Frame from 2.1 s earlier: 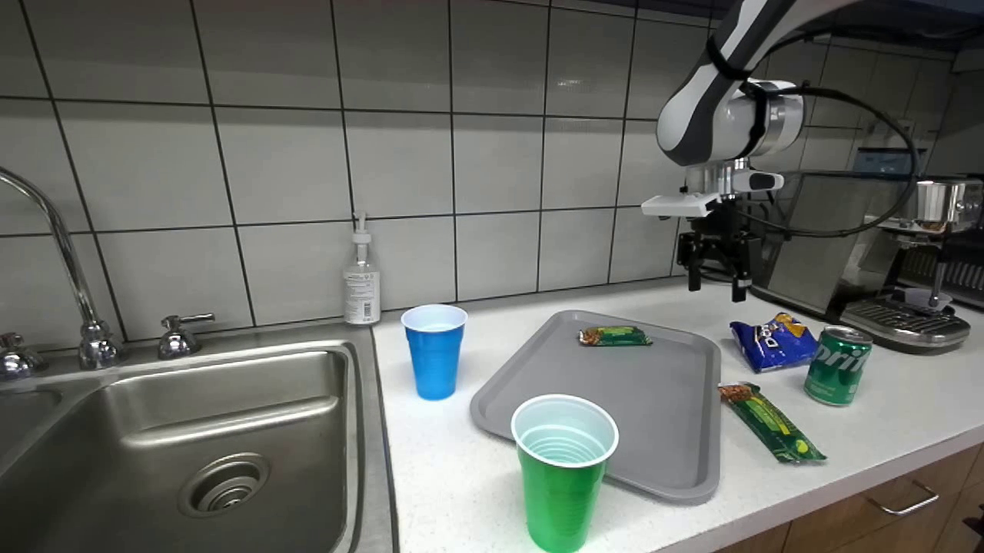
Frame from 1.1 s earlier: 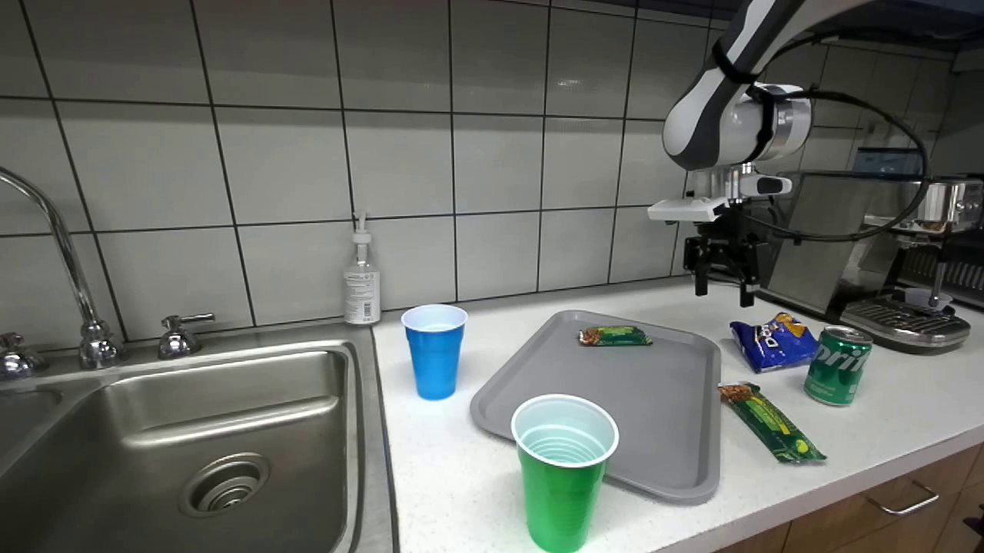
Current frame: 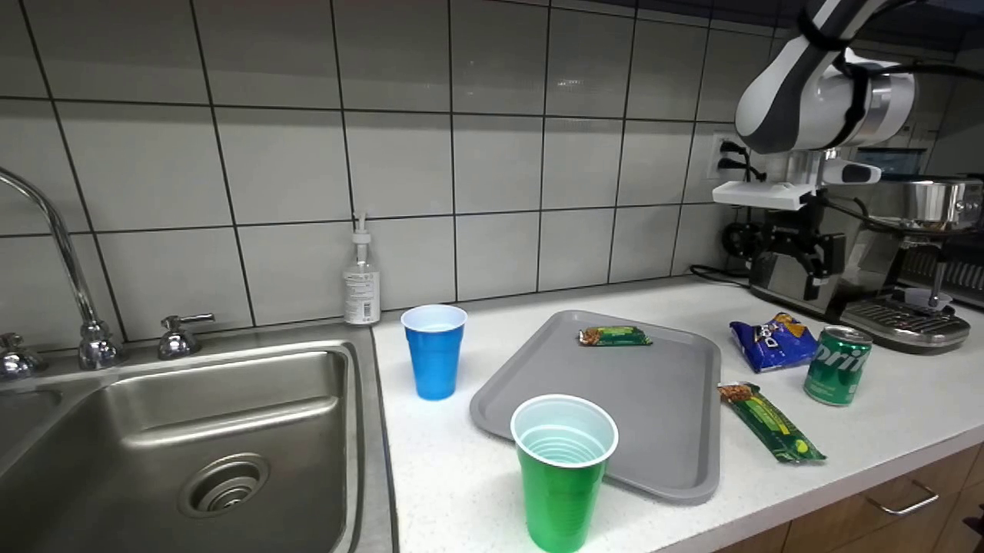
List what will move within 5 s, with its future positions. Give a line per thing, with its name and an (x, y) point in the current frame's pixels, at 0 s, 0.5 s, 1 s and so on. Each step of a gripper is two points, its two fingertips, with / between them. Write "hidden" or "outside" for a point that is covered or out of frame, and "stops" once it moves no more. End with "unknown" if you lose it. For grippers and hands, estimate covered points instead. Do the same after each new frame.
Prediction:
green Sprite can: (838, 366) (838, 366) (838, 366) (838, 366) (838, 366) (838, 366) (838, 366) (838, 366) (837, 364) (833, 359) (814, 341)
gripper: (810, 300)/(757, 285) (835, 307)/(773, 292) (861, 313)/(791, 298) (880, 326)/(804, 312) (883, 337)/(807, 322) (884, 351)/(807, 335) (880, 357)/(803, 342) (882, 357)/(806, 342) (866, 361)/(815, 349) (865, 360)/(814, 349) (846, 338)/(798, 326)

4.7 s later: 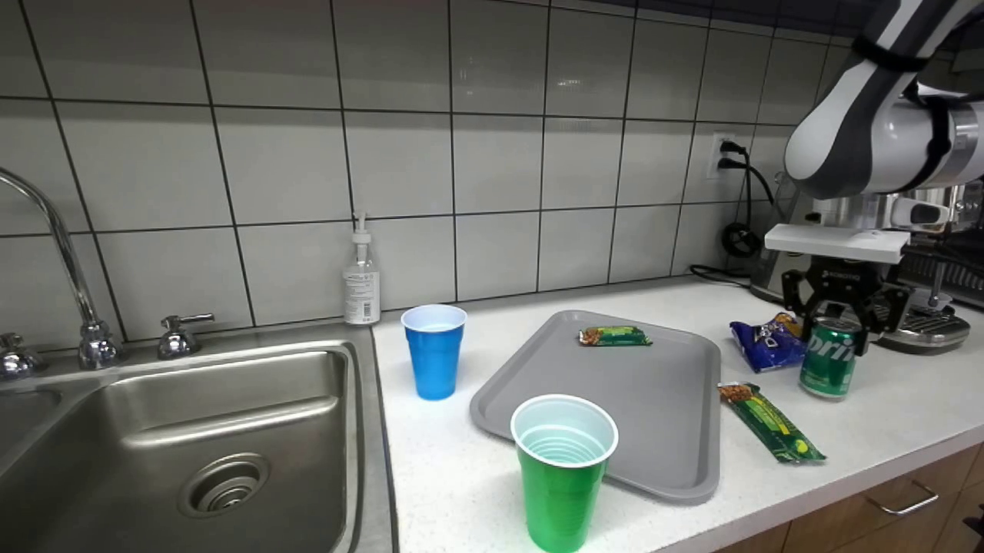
green Sprite can: (830, 356) (800, 330) (763, 326) (733, 321) (710, 323) (694, 331) (690, 334) stops
gripper: (860, 354)/(810, 342) (829, 329)/(783, 316) (789, 325)/(746, 311) (759, 322)/(717, 308) (733, 324)/(695, 309) (714, 329)/(678, 315) (711, 333)/(675, 319) (723, 321)/(671, 301) (740, 305)/(686, 285) (770, 302)/(709, 282) (801, 312)/(732, 292)

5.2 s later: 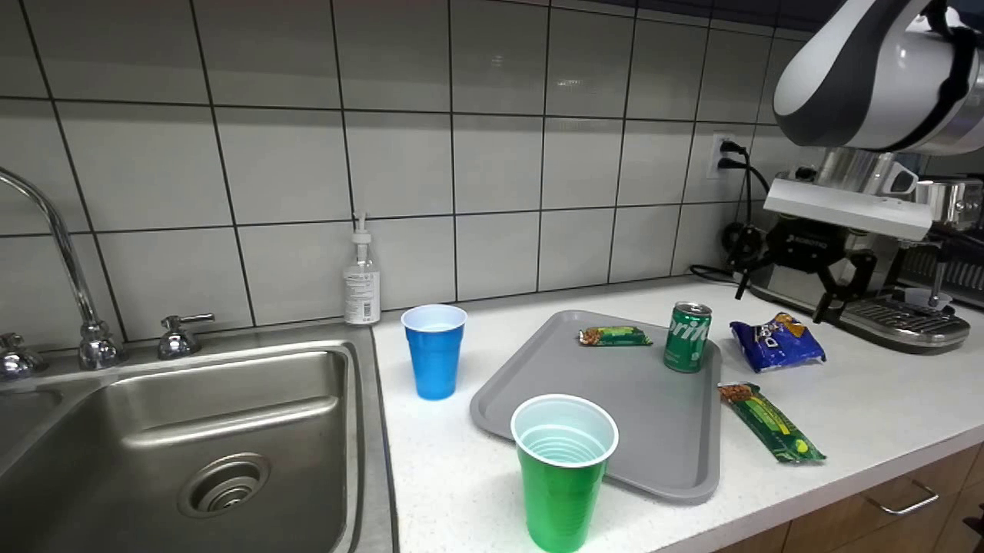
gripper: (813, 319)/(742, 300) (824, 329)/(750, 310) (821, 329)/(748, 312) (818, 340)/(748, 329) (816, 362)/(750, 358) (815, 384)/(753, 386) (812, 395)/(752, 401) (805, 405)/(747, 413) (800, 414)/(745, 426) (805, 416)/(751, 429) (794, 419)/(756, 428)

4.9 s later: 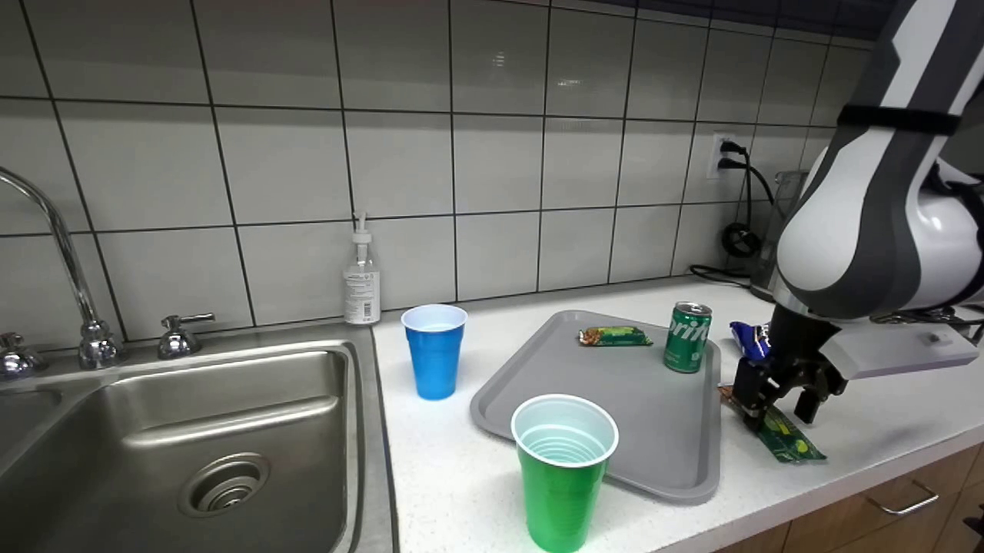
green granola bar: (772, 422) (778, 421) (773, 404) (746, 391) (718, 378) (698, 369) (684, 363) (674, 369) (670, 377) stops
gripper: (799, 417)/(753, 428) (785, 423)/(763, 428) (781, 406)/(759, 411) (749, 386)/(727, 390) (721, 381)/(700, 385) (708, 368)/(687, 371) (691, 364)/(671, 367) (682, 369)/(662, 373) (682, 374)/(655, 380) (692, 361)/(645, 369) (697, 357)/(648, 363)

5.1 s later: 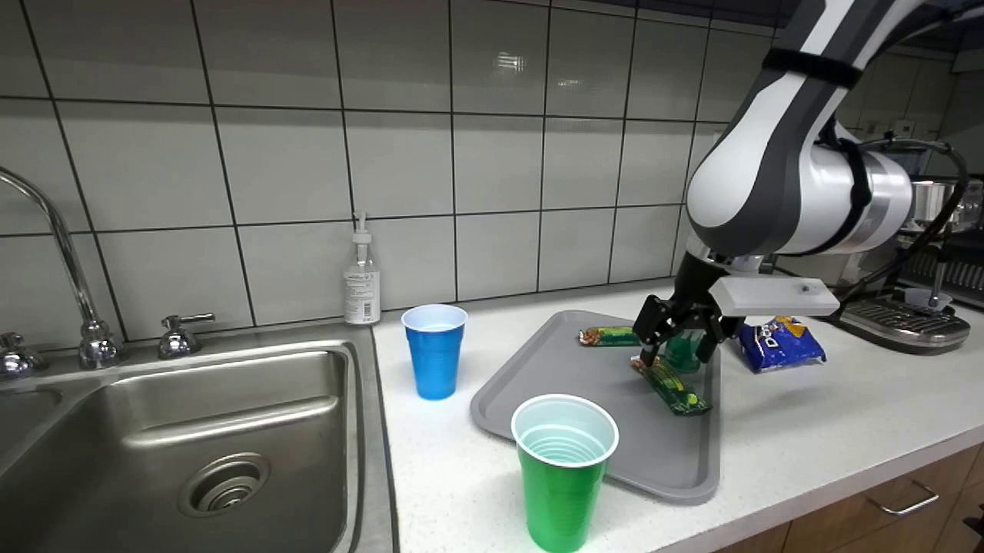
gripper: (697, 358)/(648, 364) (697, 358)/(647, 364) (697, 358)/(647, 364) (695, 360)/(646, 366) (690, 352)/(642, 363) (697, 335)/(651, 350) (661, 317)/(617, 336) (615, 318)/(572, 343) (596, 318)/(555, 348) (598, 325)/(562, 360) (601, 337)/(572, 377)

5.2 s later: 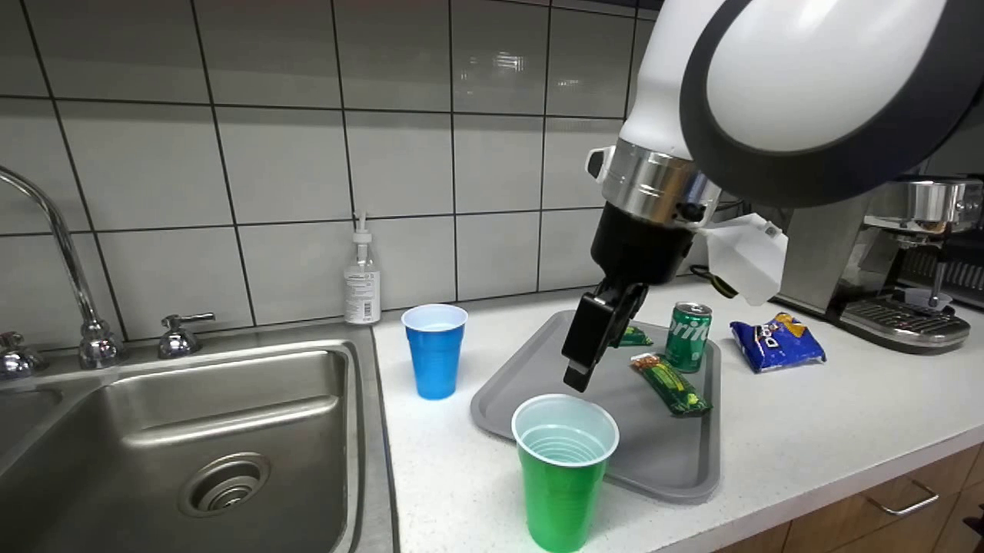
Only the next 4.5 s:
green plastic cup: (563, 470) (563, 470) (563, 470) (566, 471) (570, 471) (573, 472) (572, 456) (582, 408) (592, 373) (595, 370)
gripper: (604, 342)/(577, 384) (607, 355)/(582, 400) (608, 382)/(585, 433) (609, 396)/(584, 446) (596, 426)/(584, 446) (587, 438)/(585, 439) (585, 426)/(584, 428) (594, 380)/(593, 380) (608, 353)/(607, 354) (609, 349)/(608, 350)

